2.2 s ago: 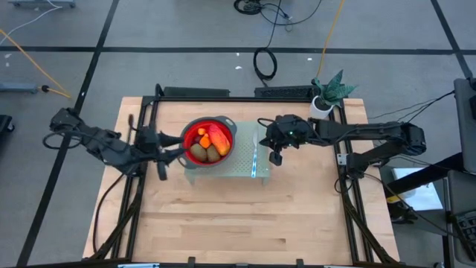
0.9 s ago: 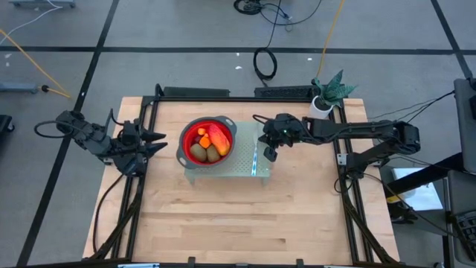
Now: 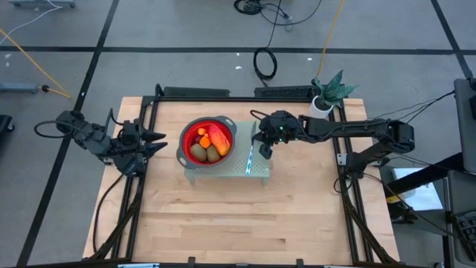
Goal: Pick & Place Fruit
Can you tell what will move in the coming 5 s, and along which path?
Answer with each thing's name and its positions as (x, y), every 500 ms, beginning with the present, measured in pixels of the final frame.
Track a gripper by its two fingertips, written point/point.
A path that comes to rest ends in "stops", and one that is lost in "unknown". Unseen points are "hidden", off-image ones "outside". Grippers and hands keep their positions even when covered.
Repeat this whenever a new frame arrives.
robot's right gripper: (253, 138)/(253, 138) (253, 136)/(253, 136) (248, 149)/(248, 149) (244, 165)/(244, 165) (245, 167)/(245, 167) (246, 169)/(246, 169) (249, 169)/(249, 169) (251, 167)/(251, 167) (276, 163)/(276, 163) (289, 164)/(289, 164) (297, 167)/(297, 167)

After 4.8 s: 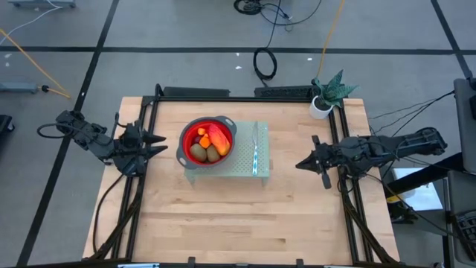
robot's left gripper: (168, 140)/(169, 147) (169, 145)/(169, 154) (170, 178)/(165, 187) (160, 170)/(155, 179) (168, 184)/(162, 191) (168, 185)/(163, 192) (174, 188)/(170, 195) stops

